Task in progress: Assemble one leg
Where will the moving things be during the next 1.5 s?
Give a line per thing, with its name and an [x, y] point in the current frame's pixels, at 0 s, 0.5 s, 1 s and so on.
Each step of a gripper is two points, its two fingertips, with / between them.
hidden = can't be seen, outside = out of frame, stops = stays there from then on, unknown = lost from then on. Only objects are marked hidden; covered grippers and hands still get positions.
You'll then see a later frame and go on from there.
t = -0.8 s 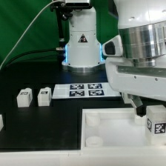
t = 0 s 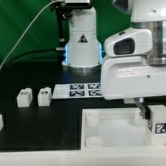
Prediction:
white table leg with marker tags: [158, 125] [154, 125] [152, 125] [152, 124]
white square tabletop: [125, 129] [123, 128] [122, 128] [122, 128]
gripper: [147, 117]/outside [146, 116]/[164, 118] [143, 116]/[162, 119] [139, 103]/outside

